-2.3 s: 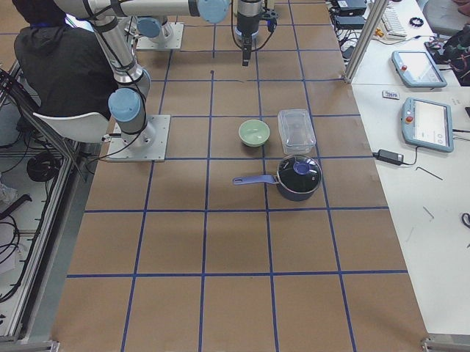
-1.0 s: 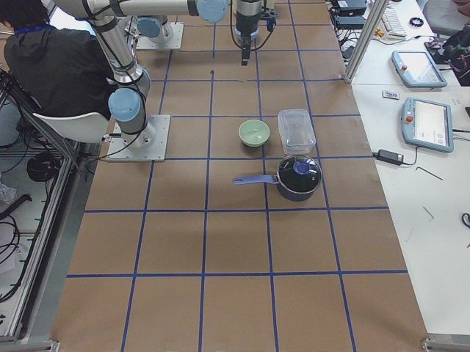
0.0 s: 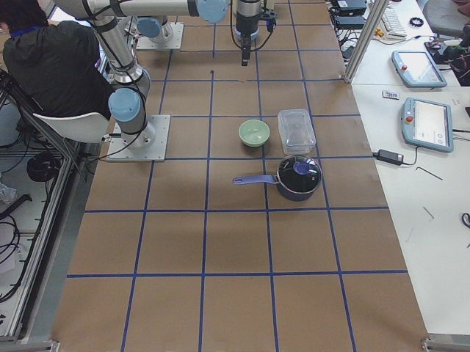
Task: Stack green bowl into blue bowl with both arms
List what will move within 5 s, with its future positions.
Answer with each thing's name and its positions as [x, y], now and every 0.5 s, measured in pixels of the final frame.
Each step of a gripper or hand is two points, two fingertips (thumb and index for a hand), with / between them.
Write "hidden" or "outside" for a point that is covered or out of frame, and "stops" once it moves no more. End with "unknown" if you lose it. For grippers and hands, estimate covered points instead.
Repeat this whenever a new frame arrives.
hand on the right: outside outside outside outside outside outside [31, 67]/[25, 73] [29, 73]/[23, 75] [27, 80]/[21, 76] [26, 83]/[19, 77] [26, 84]/[19, 78]
robot's left gripper: outside outside outside outside outside/[250, 2] [248, 3]/[247, 10] [246, 10]/[246, 17] [247, 17]/[247, 23] [244, 25]/[244, 30] [244, 27]/[244, 28] [248, 23]/[248, 23]
robot's right gripper: [244, 51]/[244, 65] [244, 51]/[245, 65] [245, 52]/[245, 67] [248, 58]/[247, 73] [253, 74]/[249, 90] [261, 97]/[258, 114] [263, 117]/[262, 134] [257, 129]/[256, 146] [253, 135]/[253, 152] stops

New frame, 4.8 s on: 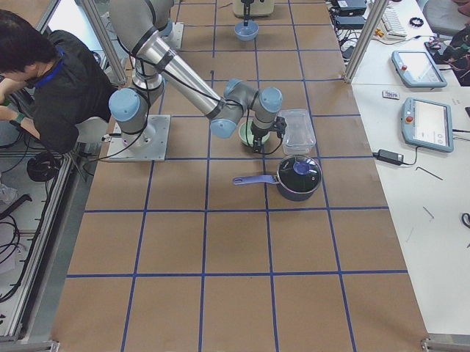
green bowl: [254, 133] [255, 132] [256, 130] [259, 124] [261, 112] [264, 98] [266, 84] [262, 76] [256, 69] [252, 65] [250, 69]
blue bowl: [247, 30] [249, 41] [250, 54] [247, 70] [247, 74] stops
hand on the right: [26, 84]/[19, 77] [26, 85]/[19, 79] [26, 86]/[19, 80] [26, 86]/[19, 80] [22, 83]/[16, 78] [18, 80]/[11, 77] [13, 76]/[7, 75] outside outside outside outside
robot's left gripper: [245, 26]/[245, 26] [248, 28]/[248, 29] [245, 51]/[245, 51] [241, 67]/[241, 67] [242, 66]/[243, 67] [247, 56]/[249, 61] [253, 26]/[255, 34] outside/[246, 6] outside outside outside
robot's right gripper: [255, 135]/[254, 152] [254, 142]/[253, 148] [256, 144]/[256, 145] [259, 138]/[259, 139] [262, 131]/[262, 132] [264, 118]/[264, 120] [265, 97]/[265, 98] [257, 82]/[257, 83] [252, 74]/[252, 75] [249, 74]/[249, 75] [247, 76]/[246, 78]

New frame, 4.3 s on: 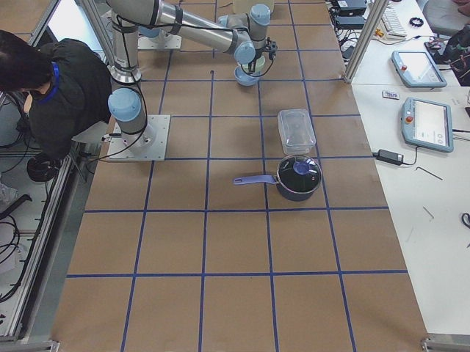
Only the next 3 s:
green bowl: [253, 64] [251, 67] [249, 71] stops
robot's right gripper: [250, 73]/[250, 74] [247, 76]/[247, 77] [250, 70]/[250, 79] [266, 63]/[266, 77] [263, 64]/[263, 79] [252, 58]/[251, 73] [248, 51]/[247, 66]

